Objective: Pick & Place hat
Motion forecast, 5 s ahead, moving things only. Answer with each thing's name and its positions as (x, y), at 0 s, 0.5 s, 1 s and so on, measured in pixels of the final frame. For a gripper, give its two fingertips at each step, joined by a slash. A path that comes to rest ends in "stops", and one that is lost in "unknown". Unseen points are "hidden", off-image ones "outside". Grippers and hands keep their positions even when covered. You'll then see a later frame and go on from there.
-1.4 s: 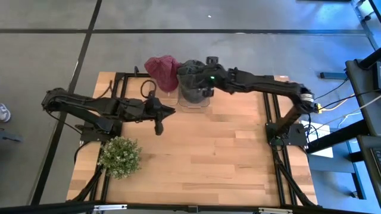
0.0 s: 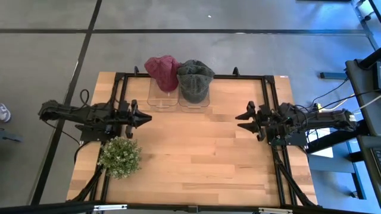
robot's right gripper: (237, 124)/(235, 118) (242, 123)/(240, 117) (243, 123)/(241, 117) (241, 121)/(240, 114) (244, 117)/(243, 111) (243, 115)/(242, 109) (243, 114)/(242, 109) (239, 116)/(240, 110) stops

